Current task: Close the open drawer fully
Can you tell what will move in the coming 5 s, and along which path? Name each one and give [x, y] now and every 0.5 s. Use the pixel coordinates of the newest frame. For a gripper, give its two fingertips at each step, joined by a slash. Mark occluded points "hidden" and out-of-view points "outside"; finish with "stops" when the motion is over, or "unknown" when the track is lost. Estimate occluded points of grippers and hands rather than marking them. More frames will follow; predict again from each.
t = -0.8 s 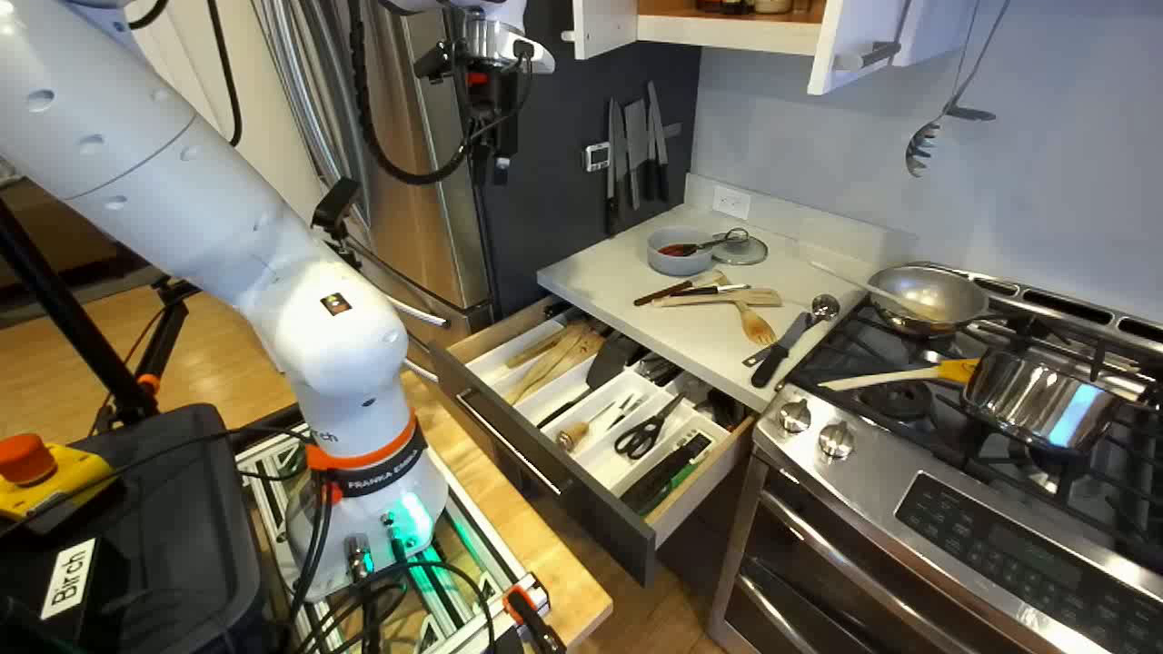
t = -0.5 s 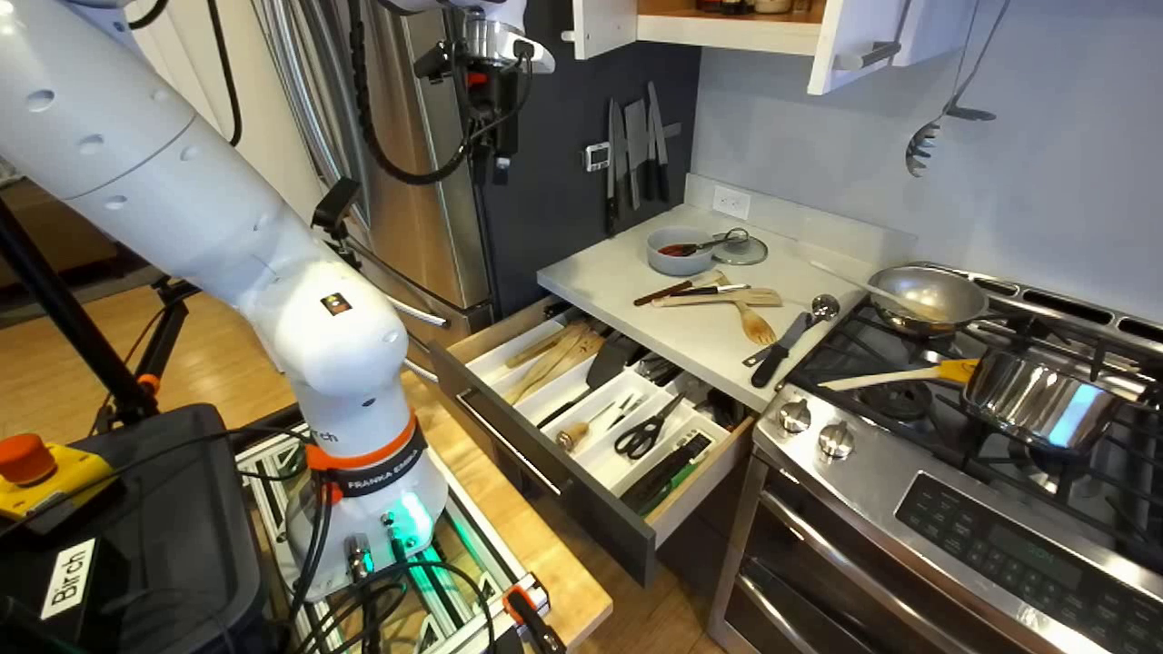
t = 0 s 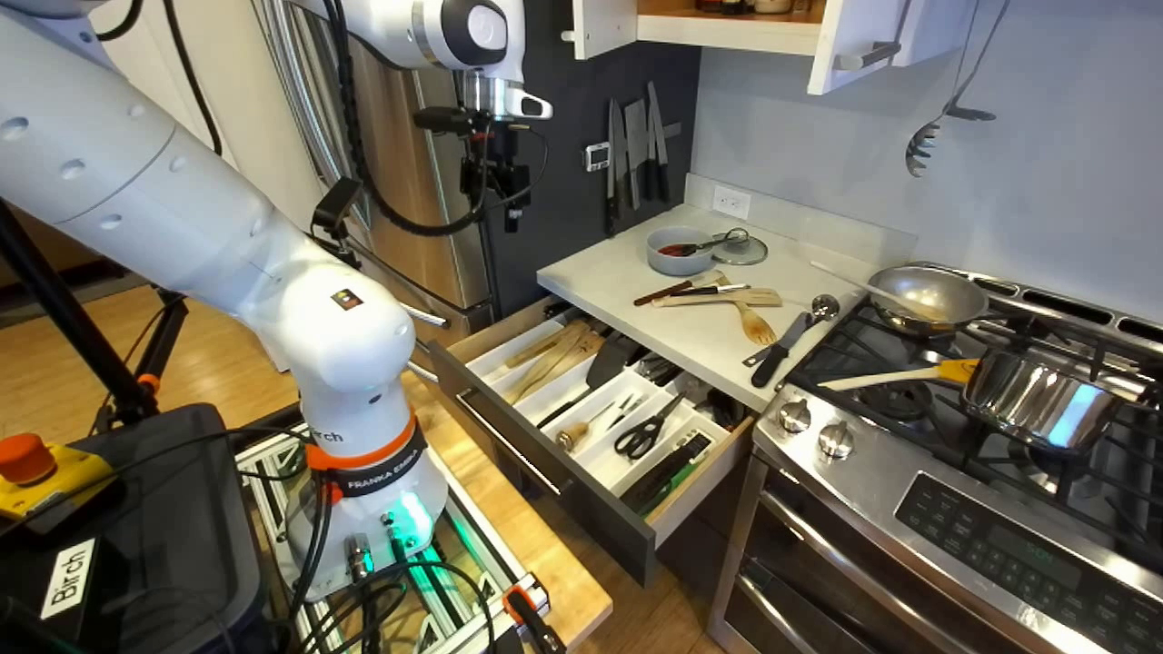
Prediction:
gripper: [513, 232]/[481, 224] [503, 298]/[472, 275] [527, 307]/[495, 289] [551, 370]/[518, 344] [556, 438]/[524, 411] [562, 438]/[529, 411] [555, 459]/[519, 434] [551, 458]/[515, 435] [538, 452]/[505, 428] [521, 456]/[488, 432] [553, 469]/[521, 451]

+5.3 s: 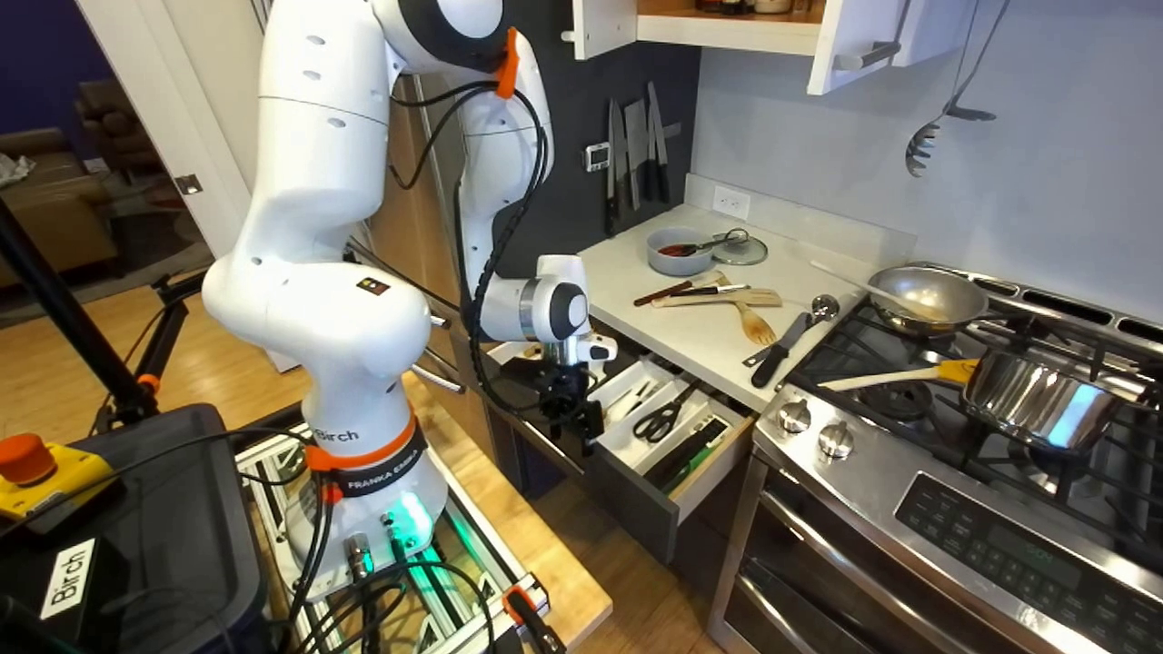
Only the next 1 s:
dark gray utensil drawer: [620, 400] [659, 378] [698, 356]
gripper: [588, 454]/[558, 439] [665, 420]/[636, 406] [605, 429]/[576, 407]

